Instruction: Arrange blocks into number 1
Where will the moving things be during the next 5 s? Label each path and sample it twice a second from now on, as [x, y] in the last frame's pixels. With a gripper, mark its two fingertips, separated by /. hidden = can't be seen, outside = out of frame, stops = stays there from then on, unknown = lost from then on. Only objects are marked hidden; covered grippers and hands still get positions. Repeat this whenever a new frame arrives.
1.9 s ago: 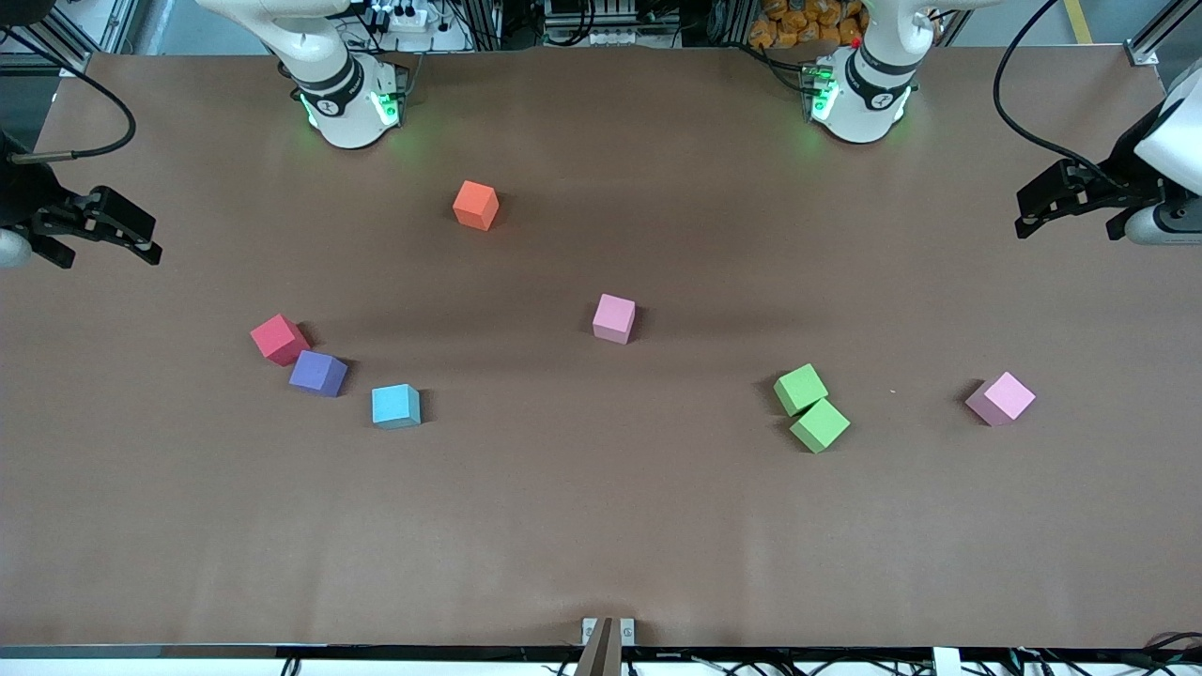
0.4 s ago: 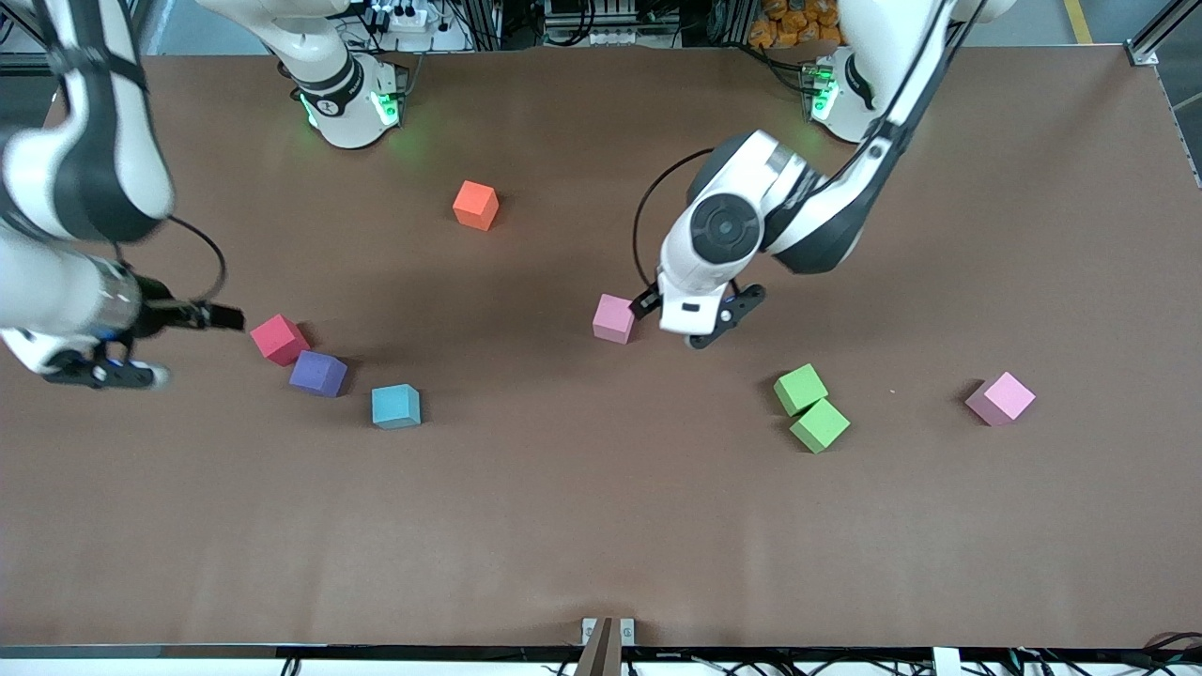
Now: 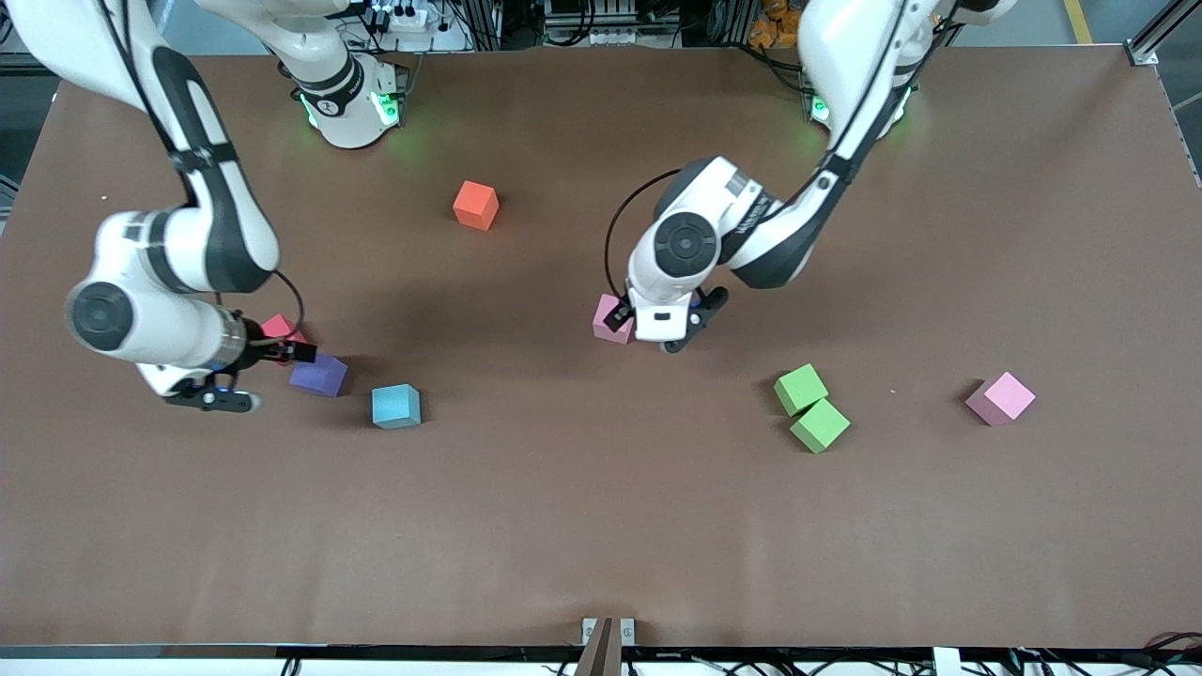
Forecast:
pink cube: [614, 317] [614, 317] [614, 317] [615, 332] [615, 339] hidden [597, 167] [597, 157] [597, 143] stops
purple cube: [317, 374] [317, 374] [317, 374] [316, 374] [315, 374] [312, 374] [309, 374] [312, 374] [319, 374] [339, 347] [367, 321]
robot's left gripper: [619, 318]/[654, 281] [599, 326]/[626, 286] [602, 334]/[627, 294] [610, 339]/[629, 315] [605, 347]/[631, 329] [576, 249]/[603, 241] [581, 175]/[608, 172] [585, 155]/[611, 153] [583, 140]/[609, 140] [584, 140]/[610, 140] [565, 147]/[610, 146]
robot's right gripper: [258, 350]/[310, 356] [302, 354]/[351, 362] [296, 355]/[344, 363] [289, 355]/[336, 364] [294, 356]/[339, 366] [305, 359]/[334, 366] [301, 356]/[331, 363] [298, 358]/[328, 365] [309, 357]/[340, 363] [330, 326]/[362, 330] [353, 301]/[386, 304]

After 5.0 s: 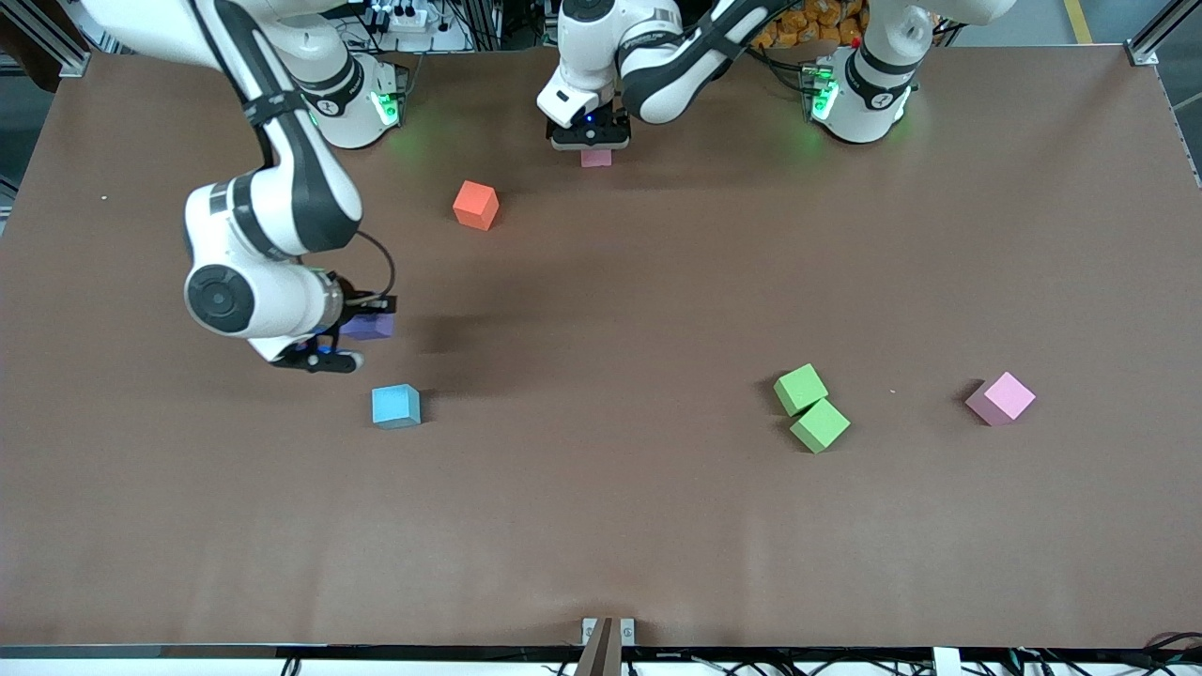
purple cube: [368, 319] [465, 275] [552, 233] [577, 209] [595, 190] [595, 184] [596, 181] [597, 182] [597, 182] hidden hidden
green cube: [800, 389] [800, 389] [800, 389] [800, 389] [800, 389] [800, 389] [800, 389] [797, 390] [767, 378] hidden hidden
robot's left gripper: [564, 149]/[610, 148] [606, 219]/[658, 215] [756, 320]/[812, 316] [794, 358]/[845, 347] [795, 393]/[841, 372] [784, 411]/[829, 390] [784, 409]/[828, 388] [787, 405]/[815, 392] [764, 397]/[791, 387] [686, 340]/[715, 335] [609, 262]/[637, 261]
robot's right gripper: [356, 299]/[389, 302] [445, 267]/[478, 269] [536, 218]/[569, 220] [579, 188]/[609, 190] [583, 173]/[612, 175] [582, 166]/[610, 168] [578, 159]/[616, 163] [568, 169]/[612, 181] [462, 268]/[510, 282] [348, 359]/[401, 363] [347, 402]/[399, 401]

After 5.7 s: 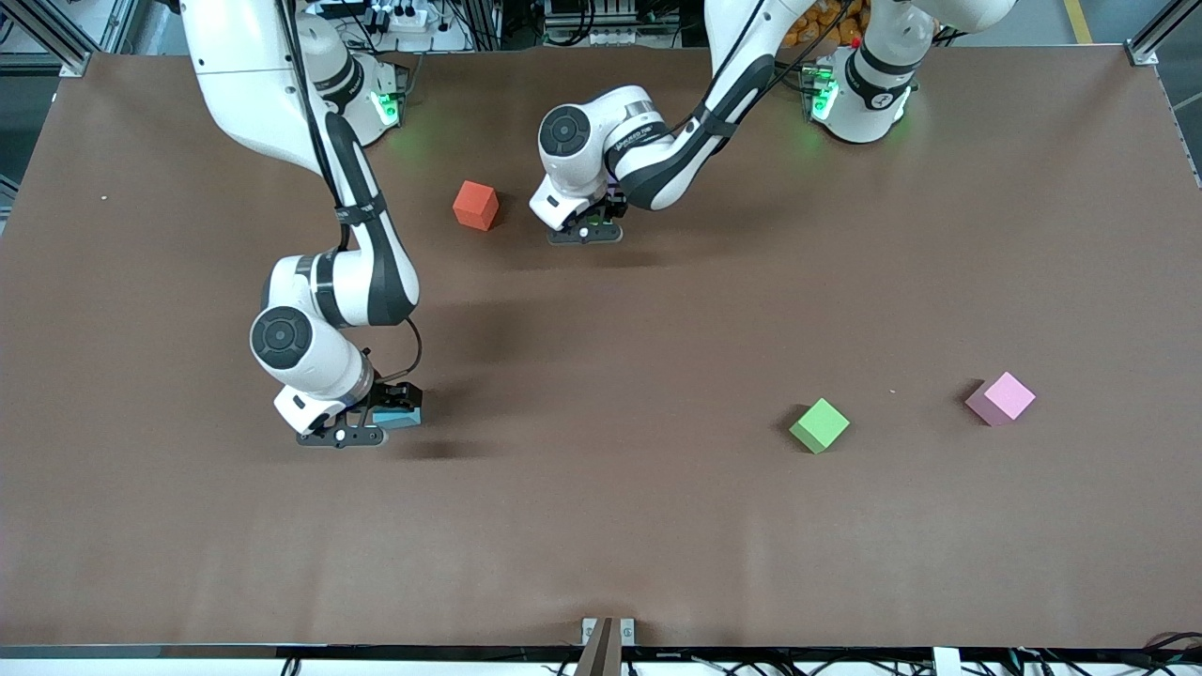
light blue cube: [394, 406] [394, 406] [421, 391] [474, 361] [526, 331] [566, 283] [594, 238] [597, 229] stops
green cube: [819, 426] [819, 426] [819, 426] [819, 426] [819, 426] [819, 426] [819, 426] [819, 426] [816, 426] [795, 424] hidden
robot's left gripper: [579, 221]/[606, 220] [578, 211]/[604, 210] [575, 206]/[614, 203] [569, 241]/[618, 235] [702, 334]/[755, 320] [808, 389]/[855, 363] [812, 431]/[855, 404] [807, 441]/[847, 413] [803, 438]/[842, 414] [782, 428]/[814, 420] [656, 363]/[688, 361]
robot's right gripper: [359, 407]/[410, 407] [365, 410]/[416, 409] [375, 407]/[410, 406] [403, 400]/[436, 400] [497, 338]/[527, 342] [560, 266]/[589, 269] [584, 229]/[612, 232] [583, 223]/[612, 227] [562, 235]/[607, 245] [455, 312]/[503, 327] [312, 366]/[361, 380]

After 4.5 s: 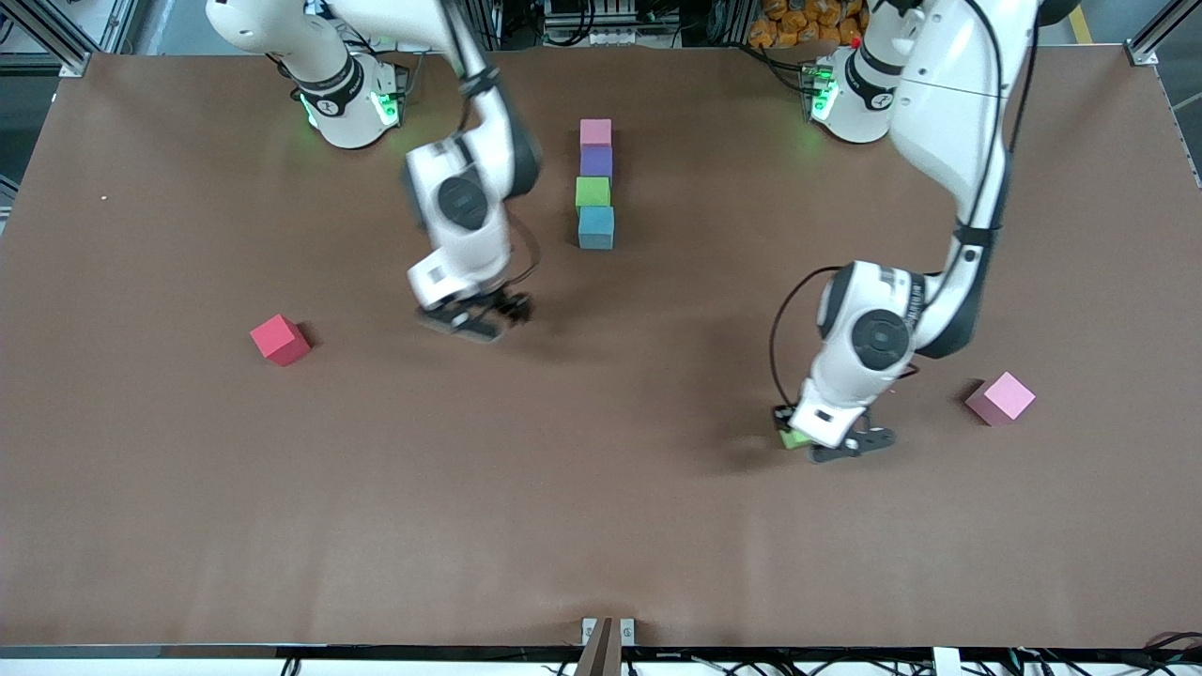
green cube: [802, 426] [738, 402] hidden hidden hidden [595, 257] stops
robot's left gripper: [787, 429]/[818, 421] [663, 368]/[695, 366] [594, 301]/[625, 300] [575, 264]/[604, 263] [583, 263]/[612, 264] [579, 256]/[608, 257] [570, 257]/[612, 258] [621, 299]/[679, 290] [792, 349]/[857, 334] [950, 307]/[1023, 292] [1018, 254]/[1095, 238]
robot's right gripper: [464, 307]/[512, 322] [320, 363]/[369, 378] [205, 394]/[257, 408] [202, 393]/[256, 403] [220, 364]/[276, 358] [235, 338]/[290, 324] [236, 323]/[293, 305] [195, 313]/[254, 293] [192, 291]/[255, 278] [132, 254]/[205, 240] [86, 226]/[168, 210]

